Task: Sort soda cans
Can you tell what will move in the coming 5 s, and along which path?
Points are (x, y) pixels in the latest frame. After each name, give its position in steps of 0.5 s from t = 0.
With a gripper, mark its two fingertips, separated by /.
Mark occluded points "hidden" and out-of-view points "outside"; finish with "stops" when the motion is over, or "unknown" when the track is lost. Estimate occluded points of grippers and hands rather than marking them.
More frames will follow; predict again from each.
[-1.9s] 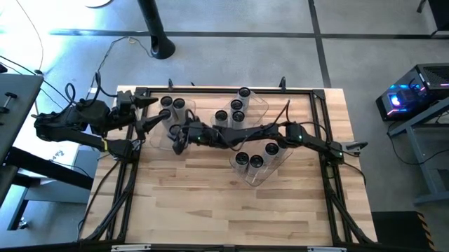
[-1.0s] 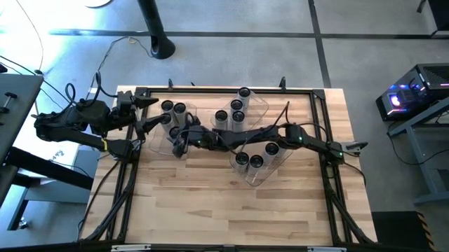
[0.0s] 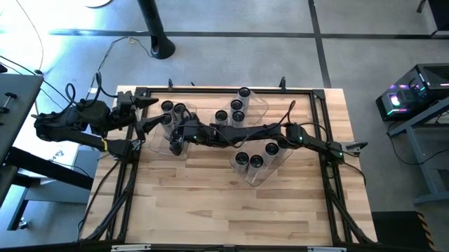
robot's left gripper: (160, 100)/(166, 116) (160, 99)/(166, 115) (154, 89)/(159, 106) (166, 101)/(169, 119) (168, 98)/(169, 114) (182, 103)/(183, 120) (195, 118)/(198, 131) (205, 149)/(205, 149) (202, 156)/(202, 156) (201, 160)/(201, 160) (200, 161)/(200, 161)
robot's right gripper: (166, 137)/(174, 124) (168, 135)/(175, 120) (171, 127)/(178, 112) (191, 134)/(197, 120) (223, 145)/(229, 130) (249, 107)/(262, 102) (264, 91)/(271, 90) (262, 96)/(262, 96) (257, 92)/(257, 92) (251, 89)/(251, 89) (246, 92)/(246, 92)

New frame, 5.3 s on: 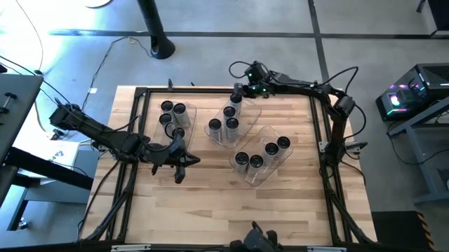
clear plastic bin holding cans: (233, 122) (226, 130) (224, 132) (224, 132) (223, 132) (220, 131) (215, 129) stops
robot's left gripper: (200, 161)/(200, 161) (200, 161)/(200, 161) (200, 162)/(200, 162) (201, 159)/(201, 159) (203, 155)/(203, 155) (204, 148)/(204, 148) (193, 127)/(193, 127) (192, 123)/(192, 123) stops
robot's right gripper: (241, 96)/(241, 96) (233, 103)/(233, 103) (232, 98)/(232, 98) (253, 118)/(253, 118) (254, 128)/(254, 128) (248, 123)/(248, 123) (238, 114)/(238, 114) (245, 110)/(245, 110) (244, 158)/(244, 158) (278, 195)/(278, 195) (288, 172)/(288, 172)

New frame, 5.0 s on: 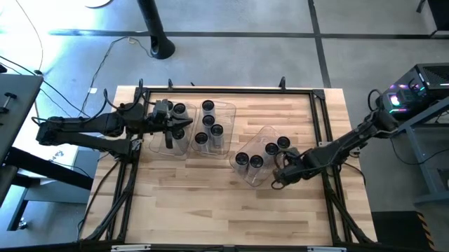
clear plastic bin holding cans: (173, 130) (173, 130) (173, 130) (173, 130) (173, 130) (173, 130) (173, 130) (173, 130) (173, 130) (177, 116) (177, 115)
clear plastic bin holding cans: (262, 156) (258, 153) (254, 149) (250, 146) (250, 146) (251, 144) (251, 133) (251, 128) stops
robot's left gripper: (193, 121)/(193, 121) (193, 120)/(193, 120) (193, 120)/(193, 120) (193, 121)/(193, 121) (193, 121)/(193, 121) (193, 121)/(193, 121) (191, 121)/(191, 121) (177, 140)/(177, 140) (175, 167)/(175, 167) (175, 161)/(175, 161) (177, 170)/(177, 170)
robot's right gripper: (288, 172)/(288, 172) (283, 156)/(283, 156) (274, 138)/(274, 138) (276, 147)/(276, 147) (256, 191)/(256, 191) (248, 175)/(248, 175) (249, 157)/(249, 157) (247, 163)/(247, 163) (246, 162)/(246, 162) (245, 158)/(245, 158) (239, 165)/(239, 165)

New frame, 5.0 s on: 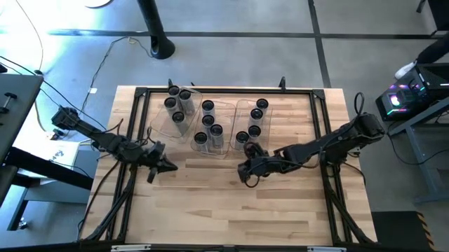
robot's left gripper: (177, 170)/(177, 170) (188, 163)/(188, 163) (199, 162)/(199, 162) (205, 152)/(205, 152) (206, 158)/(206, 158) (193, 159)/(193, 159) (191, 163)/(191, 163) stops
robot's right gripper: (239, 165)/(239, 165) (236, 164)/(236, 164) (230, 152)/(230, 152) (234, 150)/(234, 150) (235, 151)/(235, 151) (238, 144)/(238, 144) (242, 153)/(242, 153) (258, 141)/(258, 141) (268, 145)/(268, 145) (270, 149)/(270, 149) (272, 153)/(272, 153)

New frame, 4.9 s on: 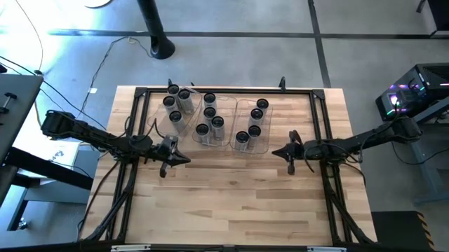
robot's left gripper: (191, 162)/(191, 162) (176, 153)/(176, 153) (155, 142)/(155, 142) (166, 144)/(166, 144) (175, 151)/(175, 151) stops
robot's right gripper: (272, 153)/(272, 153) (273, 153)/(273, 153) (277, 146)/(277, 146) (283, 142)/(283, 142) stops

